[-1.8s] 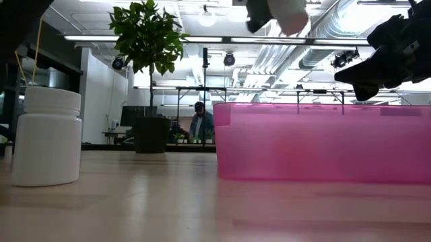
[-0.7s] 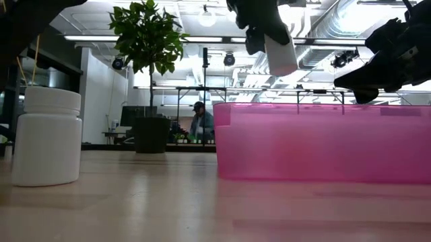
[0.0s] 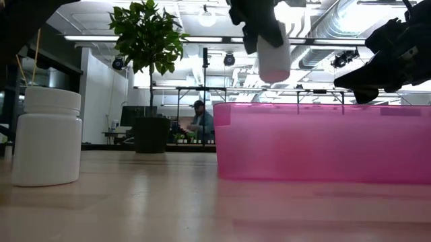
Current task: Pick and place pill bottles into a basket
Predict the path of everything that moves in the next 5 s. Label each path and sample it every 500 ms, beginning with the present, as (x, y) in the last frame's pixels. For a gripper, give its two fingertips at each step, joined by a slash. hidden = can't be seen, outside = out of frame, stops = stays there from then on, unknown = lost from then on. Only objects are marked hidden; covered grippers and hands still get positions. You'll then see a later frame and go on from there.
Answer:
white pill bottle: (273, 53) (269, 71) (265, 101) (269, 115) (272, 122) (272, 126) (272, 126) (274, 126) (268, 133) (266, 141) (265, 143)
robot's left gripper: (279, 66)/(279, 48) (274, 81)/(275, 70) (269, 111)/(272, 105) (272, 126)/(275, 122) (274, 130)/(279, 127) (272, 130)/(278, 128) (273, 128)/(281, 127) (276, 127)/(286, 125) (271, 134)/(277, 135) (269, 142)/(276, 143) (260, 151)/(269, 152)

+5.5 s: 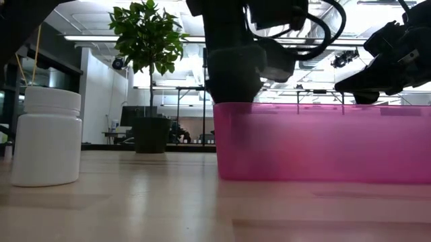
robot's left gripper: (241, 149)/(246, 150) (235, 140)/(239, 139) (238, 125)/(242, 121) (242, 103)/(247, 97) (247, 72)/(254, 62) (231, 52)/(235, 43) (262, 1)/outside outside outside outside outside
robot's right gripper: (336, 88)/(336, 89) (336, 88)/(336, 89) (336, 89)/(336, 89) (336, 88)/(336, 89) (336, 89)/(336, 89) (336, 89)/(336, 89) (336, 89)/(336, 89) (336, 93)/(336, 93) (337, 100)/(337, 100) (338, 107)/(338, 107) (338, 107)/(338, 107)

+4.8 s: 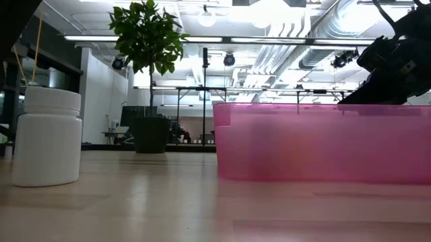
robot's left gripper: outside outside (287, 15)/outside (241, 28)/(248, 6) (179, 49)/(182, 28) (145, 46)/(148, 27) (135, 50)/(137, 30) (129, 53)/(127, 33) (124, 55)/(108, 37) (125, 44)/(99, 26) (108, 55)/(56, 29)
robot's right gripper: (338, 107)/(338, 107) (338, 108)/(338, 108) (339, 111)/(339, 111) (339, 112)/(339, 112) (338, 112)/(338, 113) (335, 67)/(335, 67) (342, 56)/(342, 56) stops

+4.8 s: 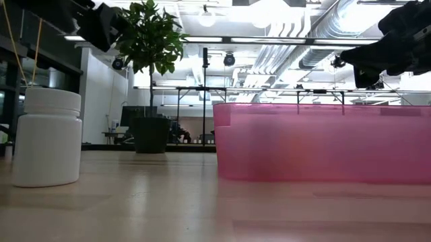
robot's left gripper: (111, 50)/(73, 30) (89, 65)/(16, 29) outside outside outside outside outside outside outside outside outside
robot's right gripper: (342, 58)/(342, 58) (341, 60)/(341, 60) (341, 61)/(341, 61) (341, 61)/(341, 61) (341, 61)/(341, 61) (341, 61)/(341, 61) (341, 61)/(341, 61) (341, 61)/(341, 61) (341, 61)/(341, 61) (341, 62)/(341, 62) (339, 71)/(339, 71)

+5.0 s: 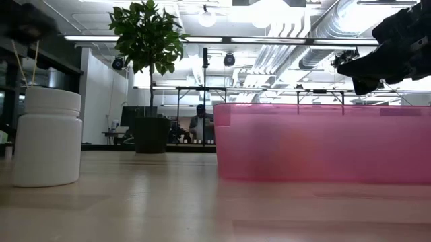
white pill bottle: hidden hidden hidden (202, 5) (231, 6) (258, 11) (279, 31) (275, 51) (265, 76) (255, 101) (251, 118)
robot's left gripper: outside (120, 23)/outside (183, 15)/outside (216, 17)/outside (238, 26)/(245, 7) (266, 27)/(276, 7) (285, 46)/(296, 26) (279, 63)/(289, 45) (263, 84)/(266, 65) (260, 116)/(266, 105) (260, 128)/(266, 119)

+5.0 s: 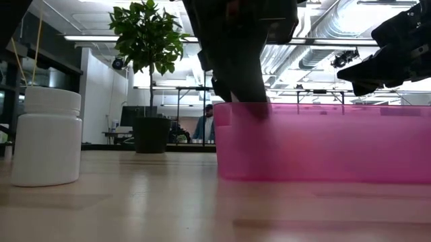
white pill bottle: (251, 118) (249, 126) (250, 140) stops
robot's left gripper: (260, 128)/(266, 119) (260, 133)/(267, 126) (257, 149)/(263, 144) (257, 149)/(263, 144) (258, 139)/(267, 128) (253, 101)/(259, 79) (230, 90)/(229, 60) (179, 90)/(168, 53) (141, 83)/(131, 42) (93, 114)/(51, 89) (85, 135)/(31, 119)

